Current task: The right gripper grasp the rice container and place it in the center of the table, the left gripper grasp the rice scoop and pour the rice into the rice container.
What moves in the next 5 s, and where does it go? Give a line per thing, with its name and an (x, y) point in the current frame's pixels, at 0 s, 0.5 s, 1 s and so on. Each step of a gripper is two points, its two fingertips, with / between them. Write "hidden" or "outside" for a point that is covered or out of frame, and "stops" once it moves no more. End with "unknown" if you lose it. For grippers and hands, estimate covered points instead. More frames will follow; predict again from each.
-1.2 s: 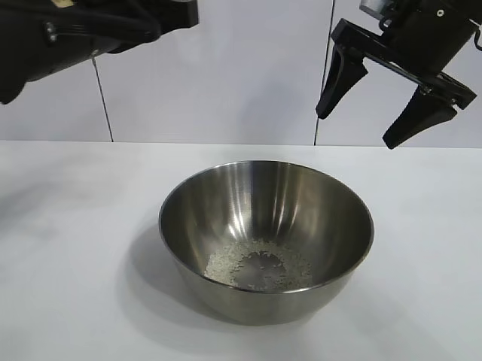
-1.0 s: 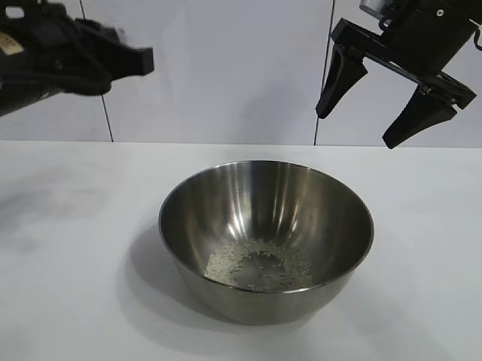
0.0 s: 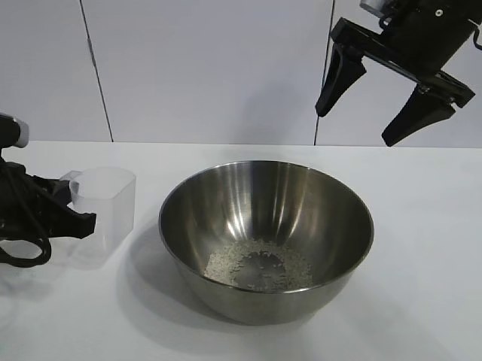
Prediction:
clear plastic scoop cup: (102, 208) (103, 205) (106, 204) (106, 212) (108, 219) stops
robot's left gripper: (80, 197)/(80, 197) (85, 190)/(85, 190) (84, 198)/(85, 198) (84, 198)/(85, 198) (60, 215)/(86, 224) (35, 244)/(67, 254) (3, 202)/(41, 212) outside/(29, 172) (12, 117)/(60, 111) (7, 57)/(57, 43) (93, 95)/(139, 76)
robot's right gripper: (336, 120)/(378, 139) (336, 119)/(378, 138) (336, 120)/(378, 139) (336, 120)/(378, 139) (336, 120)/(378, 139) (336, 120)/(378, 139) (336, 120)/(378, 139) (336, 120)/(378, 139) (336, 120)/(378, 139) (335, 119)/(377, 139) (326, 114)/(368, 137)

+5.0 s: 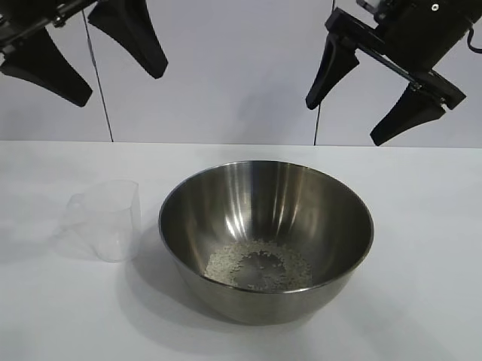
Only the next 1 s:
robot's left gripper: (93, 95)/(139, 76) (113, 124)/(158, 108) (115, 119)/(160, 103)
robot's right gripper: (326, 114)/(368, 137) (318, 107)/(358, 132) (318, 107)/(358, 132)

